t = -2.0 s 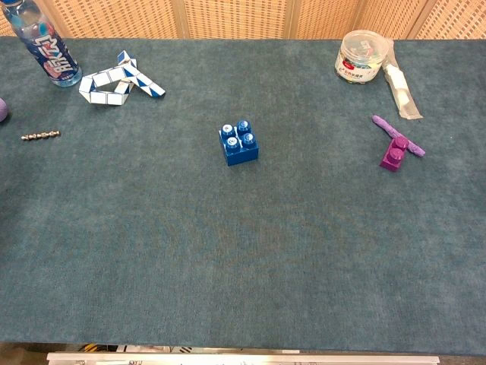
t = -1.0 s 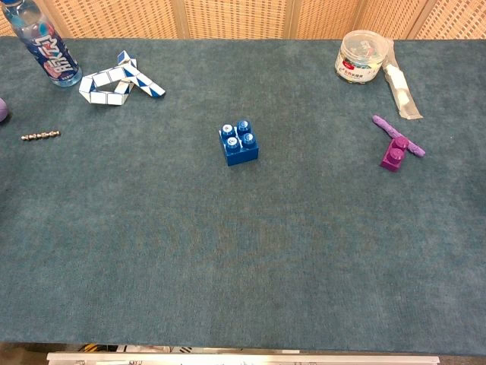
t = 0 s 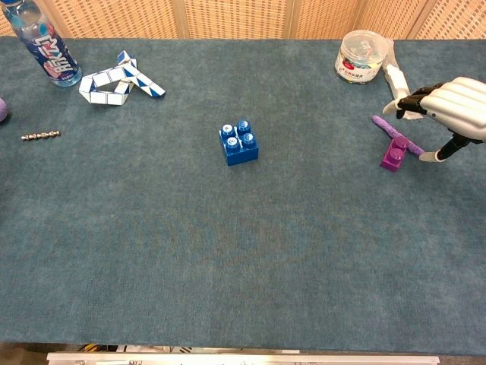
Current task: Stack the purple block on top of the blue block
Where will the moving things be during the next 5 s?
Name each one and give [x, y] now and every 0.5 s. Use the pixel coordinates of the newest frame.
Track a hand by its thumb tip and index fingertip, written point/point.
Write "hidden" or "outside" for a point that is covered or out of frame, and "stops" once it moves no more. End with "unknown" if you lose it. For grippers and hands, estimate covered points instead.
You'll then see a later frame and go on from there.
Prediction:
purple block: [394, 154] [394, 154] [388, 151] [381, 148] [381, 148] [379, 145] [364, 132] [322, 116] [287, 121] [264, 127] [250, 130]
white robot hand: [421, 157]/[384, 113] [409, 163]/[372, 122] [392, 159]/[359, 123] [380, 154]/[354, 122] [381, 157]/[361, 134] [379, 155]/[364, 137] [363, 142]/[349, 125] [323, 126]/[306, 109] [288, 131]/[270, 115] [266, 136]/[248, 120] [252, 139]/[236, 124]

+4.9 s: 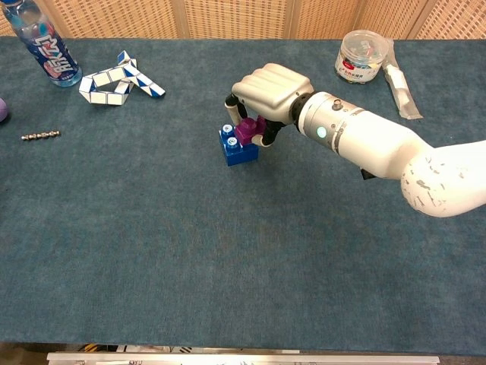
purple block: [251, 130] [242, 132] [238, 135] [239, 136] stops
white robot hand: [254, 139]/[238, 124] [244, 141]/[230, 124] [239, 144]/[224, 129] [241, 145]/[225, 129] [240, 143]/[225, 127] [239, 138]/[218, 116] [240, 140]/[206, 101] [235, 163]/[202, 110] [227, 171]/[200, 112] [221, 176]/[198, 114] [221, 178]/[200, 117]

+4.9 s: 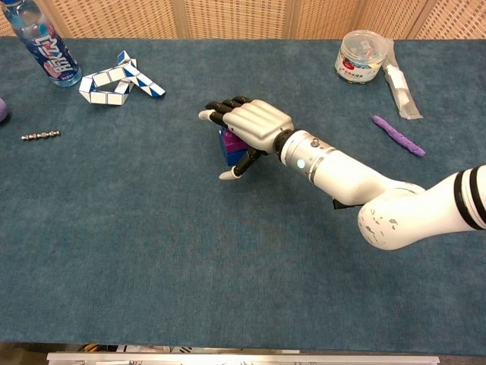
white robot hand: [220, 177]/[200, 116] [223, 181]/[199, 119] [224, 182]/[200, 120] [224, 178]/[203, 118] [226, 182]/[203, 119] [231, 184]/[205, 120] [232, 180]/[207, 118] [233, 178]/[210, 116] [231, 173]/[211, 111] [264, 145]/[236, 75] [361, 118]/[338, 34]

